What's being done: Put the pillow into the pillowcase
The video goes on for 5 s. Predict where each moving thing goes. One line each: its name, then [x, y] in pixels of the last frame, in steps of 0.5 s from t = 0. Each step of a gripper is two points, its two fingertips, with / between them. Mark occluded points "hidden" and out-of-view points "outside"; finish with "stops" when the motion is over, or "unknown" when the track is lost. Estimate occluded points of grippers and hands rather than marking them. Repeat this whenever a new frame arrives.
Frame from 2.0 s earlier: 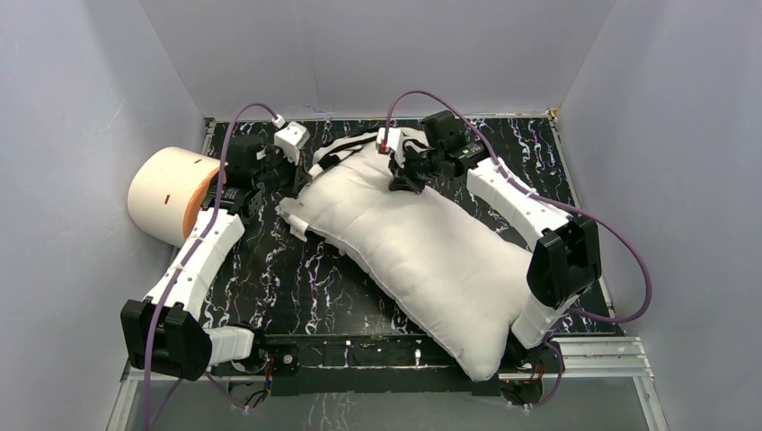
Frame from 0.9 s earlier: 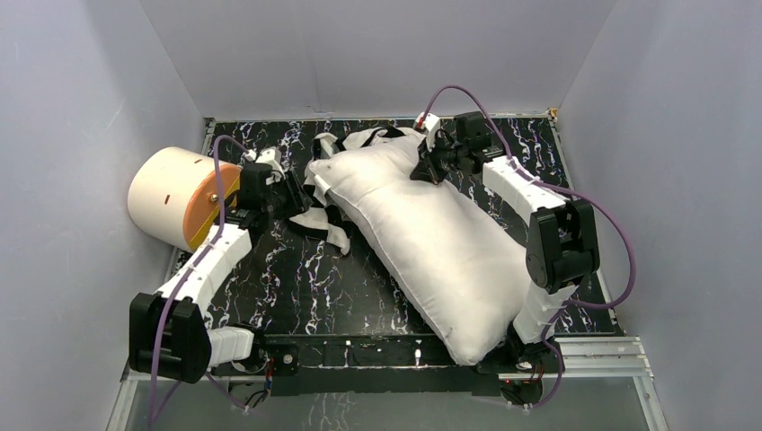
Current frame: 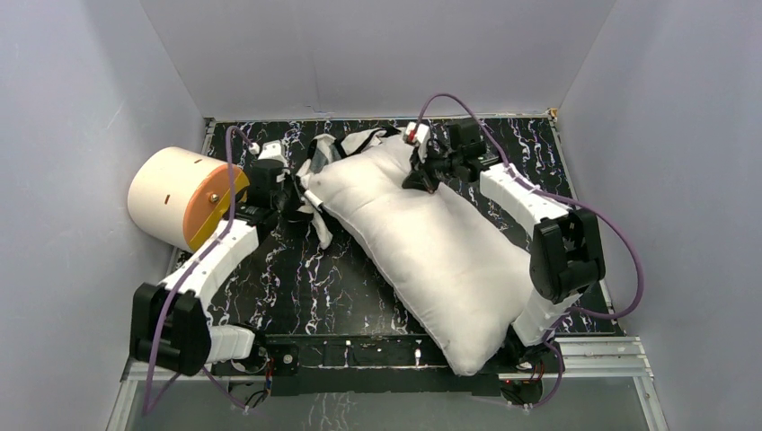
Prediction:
white pillow: [426, 248] [425, 253] [426, 254] [423, 254] [419, 254] [414, 252] [409, 259] [405, 263] [404, 264] [405, 263] [417, 254]
black and white striped pillowcase: [342, 176] [341, 179] [343, 182] [332, 192] [324, 199] [324, 198] [318, 194] [315, 189] [317, 183] [324, 177] [339, 172]
robot's left gripper: [296, 194]/[299, 194] [297, 209]/[300, 209] [322, 226]/[323, 226] [322, 230]/[335, 230] [293, 155]/[318, 153] [286, 179]/[308, 179] [326, 152]/[328, 152] [336, 136]/[338, 136] [342, 141]/[344, 142] [338, 159]/[340, 159] [345, 168]/[346, 168]
robot's right gripper: [403, 184]/[403, 184] [391, 194]/[391, 194] [383, 195]/[383, 195] [370, 204]/[380, 196] [374, 173]/[398, 160] [372, 171]/[387, 165] [360, 186]/[360, 186] [343, 201]/[343, 201] [342, 197]/[342, 197] [364, 178]/[364, 178] [384, 163]/[384, 163]

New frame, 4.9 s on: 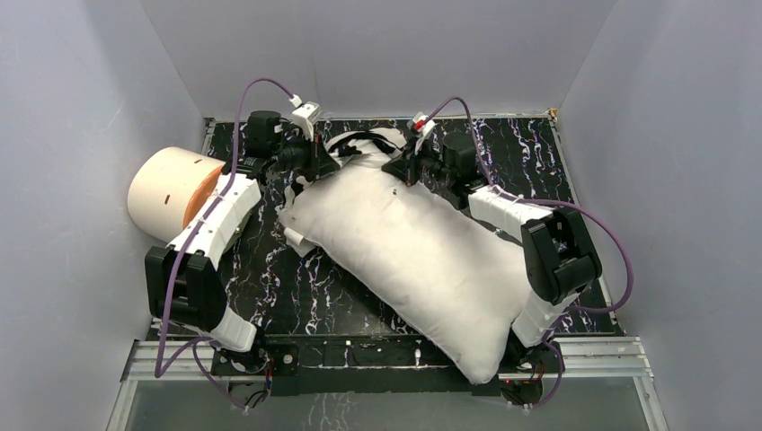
white pillow: [417, 255] [421, 251] [421, 252] [421, 252] [426, 252] [432, 252] [436, 252] [436, 250] stops
black and white striped pillowcase: [338, 171] [343, 174] [343, 174] [343, 174] [343, 173] [344, 173] [344, 173] [347, 169] [352, 167] [359, 168] [360, 169]
robot's left gripper: [338, 166]/[339, 167] [342, 170]/[345, 172] [288, 168]/[303, 164] [278, 184]/[292, 177] [283, 189]/[295, 183] [298, 197]/[311, 194] [308, 192]/[324, 193] [315, 192]/[317, 192] [316, 178]/[318, 178] [330, 186]/[332, 187] [343, 207]/[345, 208]
robot's right gripper: [384, 165]/[384, 165] [398, 159]/[398, 159] [397, 160]/[416, 151] [326, 190]/[345, 165] [333, 193]/[333, 193] [350, 180]/[350, 180] [353, 179]/[353, 179] [354, 179]/[354, 179] [351, 171]/[351, 171] [357, 163]/[357, 163] [355, 161]/[355, 161]

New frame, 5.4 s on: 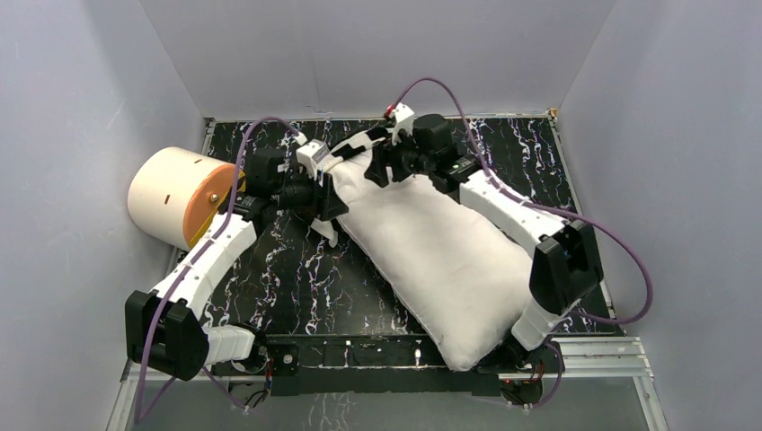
robot's left gripper: [336, 202]/[348, 208] [316, 162]/[334, 167] [334, 167]/[336, 167] [342, 174]/[344, 175] [344, 194]/[352, 194] [332, 143]/[349, 149] [367, 138]/[383, 146] [392, 153]/[393, 154] [396, 153]/[398, 155] [402, 139]/[404, 140] [371, 146]/[384, 152]
robot's right gripper: [366, 174]/[384, 163] [384, 168]/[401, 160] [356, 181]/[362, 177] [357, 174]/[357, 174] [357, 177]/[363, 174] [404, 150]/[426, 140] [412, 163]/[427, 160] [404, 171]/[404, 171] [392, 172]/[392, 172] stops

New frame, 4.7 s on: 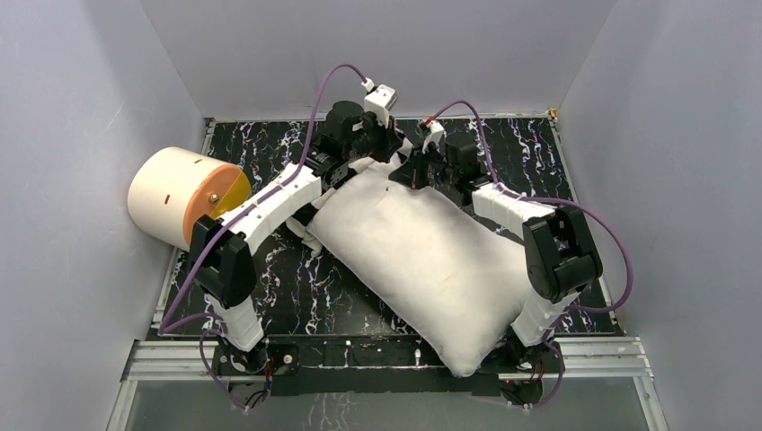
white pillow: [427, 255] [427, 255] [430, 251] [433, 247] [436, 243] [438, 238] [439, 234] [440, 230] [441, 226] [445, 221] [448, 216]
black and white striped pillowcase: [350, 179] [350, 179] [352, 173] [353, 167] [355, 162] [356, 156] [355, 152] [353, 147] [353, 142] [362, 139] [371, 135]
robot's left gripper: [400, 142]/[402, 143] [369, 150]/[381, 156] [392, 142]/[394, 143] [409, 164]/[410, 164] [407, 160]/[415, 162] [341, 131]/[360, 131] [295, 172]/[315, 165] [303, 205]/[322, 198] [311, 193]/[331, 188] [330, 177]/[336, 176] [373, 181]/[375, 181]
robot's right gripper: [390, 176]/[390, 176] [390, 176]/[390, 176] [390, 176]/[390, 176] [406, 162]/[406, 162] [423, 148]/[431, 148] [395, 163]/[416, 154] [345, 215]/[365, 188] [355, 189]/[355, 189] [375, 161]/[375, 161] [377, 159]/[377, 159] [383, 143]/[383, 143]

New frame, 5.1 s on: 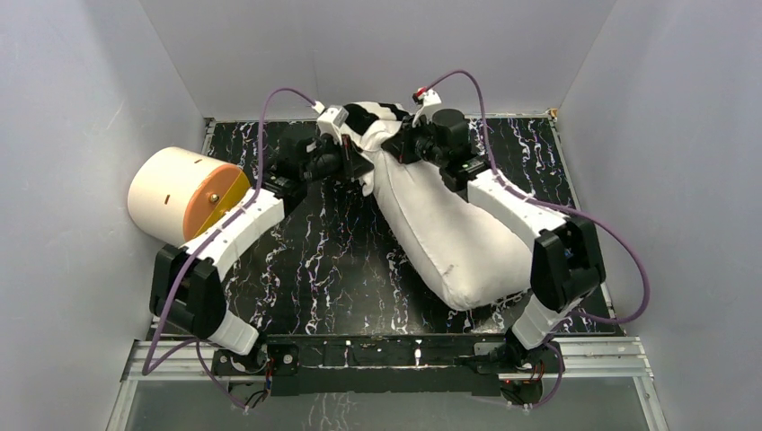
white pillow: [449, 215] [445, 205] [442, 193] [451, 173] [449, 181] [450, 186] [449, 186] [452, 186] [452, 188] [442, 200] [436, 207]
black and white striped pillowcase: [373, 135] [355, 143] [341, 149] [355, 136] [350, 141] [345, 151] [342, 161] [340, 168] [340, 165] [344, 161] [347, 160]
robot's left gripper: [373, 165]/[375, 166] [380, 125]/[382, 126] [372, 126]/[390, 129] [347, 149]/[368, 156] [359, 158]/[364, 160] [419, 179]/[421, 180] [380, 164]/[400, 168] [380, 109]/[405, 114] [397, 121]/[400, 122] [431, 144]/[433, 144] [404, 154]/[421, 158]
robot's right gripper: [384, 144]/[384, 144] [376, 125]/[377, 125] [426, 124]/[447, 130] [466, 124]/[495, 132] [484, 170]/[509, 180] [460, 173]/[479, 182] [457, 165]/[484, 168] [450, 128]/[476, 125] [451, 156]/[463, 156] [435, 166]/[447, 168] [437, 165]/[455, 166]

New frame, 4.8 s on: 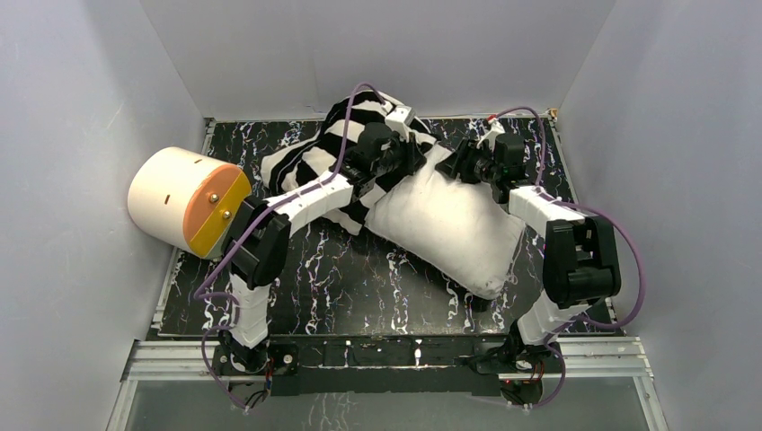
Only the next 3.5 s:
white pillow: [436, 207] [436, 206] [437, 204] [437, 202] [435, 201] [423, 204] [411, 207] [404, 208]
black and white striped pillowcase: [345, 160] [351, 160] [356, 159] [358, 156] [358, 152] [361, 138] [365, 123] [367, 114]
robot's left gripper: [425, 160]/[428, 161] [378, 148]/[399, 151] [321, 174]/[343, 170] [314, 189]/[334, 182] [300, 159]/[322, 155] [291, 148]/[307, 148] [321, 131]/[339, 135] [345, 111]/[347, 112]
robot's right gripper: [436, 166]/[448, 169] [430, 170]/[453, 165] [381, 216]/[401, 187] [385, 234]/[393, 204] [383, 192]/[383, 192] [401, 167]/[401, 167] [410, 168]/[418, 165] [408, 166]/[419, 162]

